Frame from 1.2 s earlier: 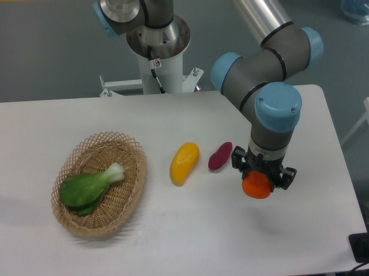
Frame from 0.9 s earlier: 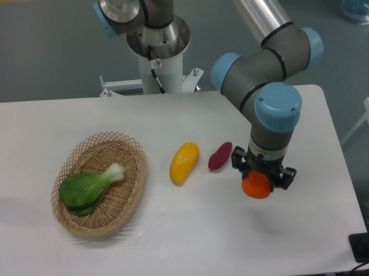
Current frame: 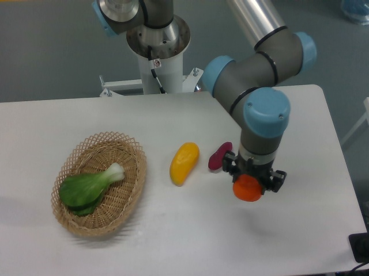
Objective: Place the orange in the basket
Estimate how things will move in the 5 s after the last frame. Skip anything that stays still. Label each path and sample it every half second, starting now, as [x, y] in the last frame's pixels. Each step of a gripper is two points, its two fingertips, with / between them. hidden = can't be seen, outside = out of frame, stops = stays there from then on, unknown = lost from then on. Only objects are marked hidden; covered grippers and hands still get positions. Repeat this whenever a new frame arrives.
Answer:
orange: [248, 188] [205, 198] [160, 205] [126, 205] [99, 206] [100, 212] stops
gripper: [263, 190]/[237, 179] [218, 201]/[194, 189] [171, 207]/[150, 193] [125, 213]/[107, 196] [106, 212]/[89, 195] [102, 213]/[81, 193] [108, 214]/[83, 197] [191, 206]/[158, 199] [246, 185]/[213, 176] [288, 165]/[255, 155] [291, 164]/[258, 153]

